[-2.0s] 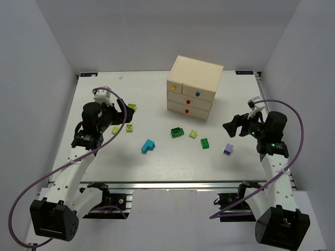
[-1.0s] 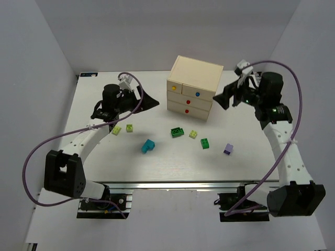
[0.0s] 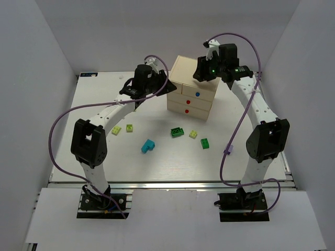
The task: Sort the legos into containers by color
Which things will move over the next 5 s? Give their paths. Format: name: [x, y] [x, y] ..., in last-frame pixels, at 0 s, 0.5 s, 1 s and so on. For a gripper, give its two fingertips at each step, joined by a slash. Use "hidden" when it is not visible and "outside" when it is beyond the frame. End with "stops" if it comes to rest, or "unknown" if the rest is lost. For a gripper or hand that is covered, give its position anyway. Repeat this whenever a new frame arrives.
robot's left gripper: [171, 89]/[176, 88] [172, 94]/[178, 92] [174, 91]/[177, 90] [174, 91]/[176, 90] [172, 93]/[175, 93] [172, 94]/[175, 93] [173, 94]/[175, 94] [175, 94]/[175, 94] [169, 95]/[172, 95] [166, 94]/[173, 94] [169, 95]/[175, 94]
robot's right gripper: [193, 76]/[200, 74] [193, 76]/[200, 75] [193, 77]/[199, 76] [194, 76]/[199, 75] [196, 73]/[201, 72] [199, 64]/[203, 63] [199, 64]/[203, 63] [200, 62]/[204, 62] [200, 65]/[204, 64] [192, 77]/[203, 73] [192, 92]/[198, 81]

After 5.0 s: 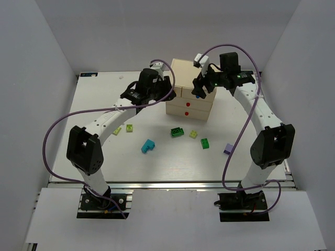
robot's left gripper: [169, 95]/[175, 94] [167, 94]/[175, 94] [170, 93]/[176, 93] [169, 92]/[175, 92] [171, 94]/[175, 94] [169, 93]/[174, 94] [170, 93]/[174, 93] [169, 94]/[172, 95] [169, 94]/[170, 94] [167, 88]/[174, 88] [167, 87]/[174, 88]
robot's right gripper: [192, 92]/[198, 81] [194, 91]/[198, 82] [192, 90]/[195, 84] [192, 90]/[194, 84] [192, 90]/[194, 85] [192, 90]/[194, 85] [191, 90]/[194, 85] [190, 89]/[192, 84] stops

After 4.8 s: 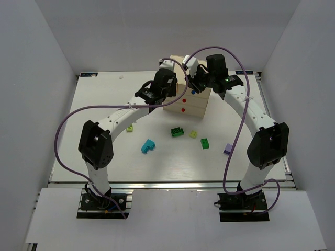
robot's left gripper: [168, 87]/[174, 87] [167, 88]/[174, 89] [166, 88]/[171, 89] [167, 89]/[171, 89] [167, 89]/[171, 89] [167, 92]/[170, 92] [165, 92]/[165, 92] [162, 91]/[172, 92] [158, 80]/[159, 80] [145, 93]/[147, 93] [148, 93]/[150, 93]
robot's right gripper: [189, 86]/[192, 82] [189, 87]/[192, 82] [189, 87]/[192, 82] [189, 86]/[192, 82] [189, 86]/[192, 81] [189, 85]/[192, 81] [189, 83]/[192, 79] [188, 86]/[194, 77] [188, 93]/[194, 81] [182, 96]/[187, 86] [179, 93]/[187, 80]

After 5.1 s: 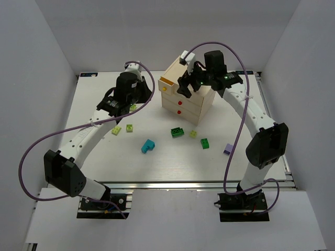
robot's left gripper: [149, 93]/[151, 92] [153, 93]/[153, 92] [156, 94]/[160, 93] [157, 94]/[162, 92] [158, 94]/[165, 92] [160, 91]/[165, 89] [161, 89]/[166, 88] [162, 87]/[166, 86] [163, 87]/[167, 86] stops
robot's right gripper: [177, 91]/[186, 78] [167, 74]/[167, 74] [165, 82]/[167, 80] [174, 84]/[184, 69] [181, 90]/[189, 78] [182, 89]/[188, 79] stops

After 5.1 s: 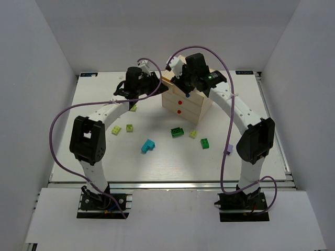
long teal lego brick: [147, 146] [147, 146] [147, 146] [147, 146] [147, 146] [147, 146] [147, 146] [147, 146] [147, 144] [159, 124] [168, 127]
small teal lego brick: [151, 145] [151, 145] [151, 145] [151, 145] [151, 145] [151, 145] [151, 145] [151, 145] [151, 142] [164, 123] [173, 126]
robot's left gripper: [164, 89]/[167, 88] [161, 91]/[164, 91] [159, 93]/[163, 92] [153, 94]/[164, 92] [141, 105]/[141, 105] [133, 136]/[148, 136] [141, 145]/[149, 147] [139, 147]/[147, 149] [142, 147]/[147, 148] [156, 130]/[160, 131] [165, 132]/[169, 134]
robot's right gripper: [181, 88]/[186, 80] [181, 86]/[186, 79] [180, 87]/[187, 78] [179, 91]/[188, 78] [192, 99]/[203, 83] [187, 144]/[189, 131] [187, 141]/[191, 128] [189, 140]/[193, 127] [190, 140]/[194, 127] [184, 138]/[188, 131] [173, 121]/[179, 121]

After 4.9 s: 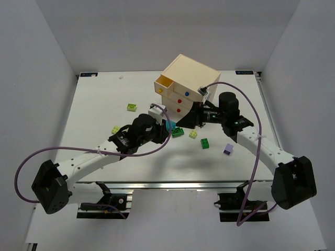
long teal lego brick: [167, 127] [170, 128] [170, 127] [159, 115] [155, 108] hidden hidden hidden hidden hidden [165, 85]
small teal lego brick: [172, 125] [174, 127] [174, 124] [181, 120] [186, 121] [191, 119] [195, 118] [199, 117] [200, 117] [191, 106] [173, 83]
robot's left gripper: [164, 131]/[169, 133] [167, 130]/[171, 131] [167, 129]/[171, 131] [156, 122]/[160, 123] [154, 93]/[160, 93] [166, 79]/[171, 80] [162, 79]/[167, 80] [162, 79]/[167, 80] [159, 77]/[171, 79] [155, 76]/[155, 76] [118, 116]/[132, 115]
robot's right gripper: [176, 124]/[181, 122] [171, 122]/[177, 122] [172, 122]/[175, 122] [177, 120]/[180, 119] [186, 121]/[189, 118] [192, 119]/[195, 116] [194, 118]/[197, 116] [196, 118]/[198, 115] [197, 117]/[199, 115] [193, 118]/[195, 113] [169, 83]/[172, 79]

